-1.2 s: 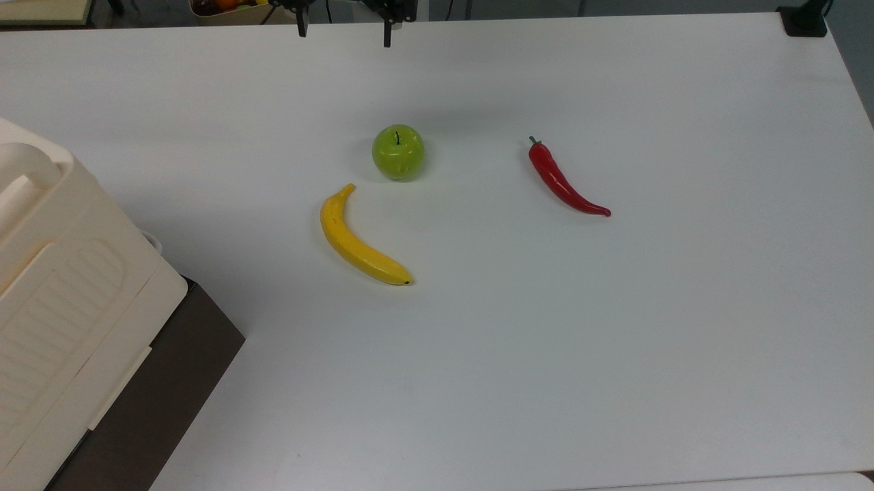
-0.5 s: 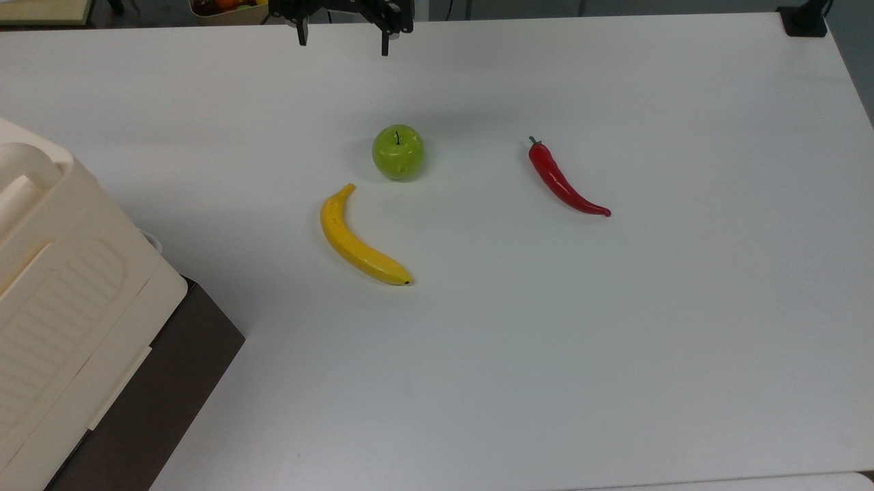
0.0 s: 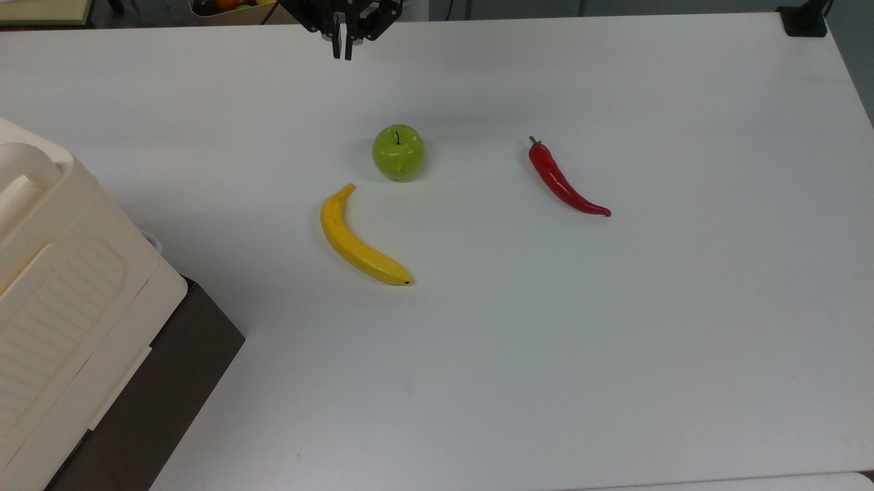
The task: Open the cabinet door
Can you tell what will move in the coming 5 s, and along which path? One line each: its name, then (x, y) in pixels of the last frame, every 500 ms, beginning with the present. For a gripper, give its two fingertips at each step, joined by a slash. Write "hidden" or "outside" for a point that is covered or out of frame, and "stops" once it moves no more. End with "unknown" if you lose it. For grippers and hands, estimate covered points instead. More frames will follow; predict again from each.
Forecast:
gripper: (341, 53)/(353, 55) (288, 55)/(340, 64) (213, 84)/(281, 111) (134, 117)/(203, 150) (93, 161)/(163, 199) (78, 188)/(137, 222) (97, 205)/(128, 222) (107, 210)/(117, 216) (118, 194)/(128, 200) (108, 154)/(153, 181) (74, 104)/(145, 146)

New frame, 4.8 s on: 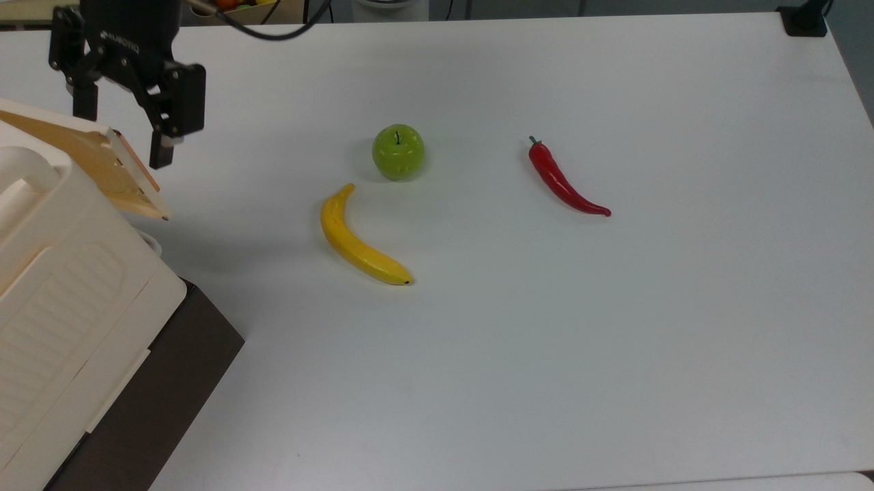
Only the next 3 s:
cream cabinet door: (70, 153) (72, 148) (74, 144) (76, 134) (79, 88) (68, 64) (57, 51)
gripper: (88, 124)/(157, 165) (46, 71)/(121, 113) (35, 104)/(113, 143) (50, 125)/(128, 165) (69, 84)/(154, 118) (156, 81)/(236, 102) (281, 93)/(358, 101)

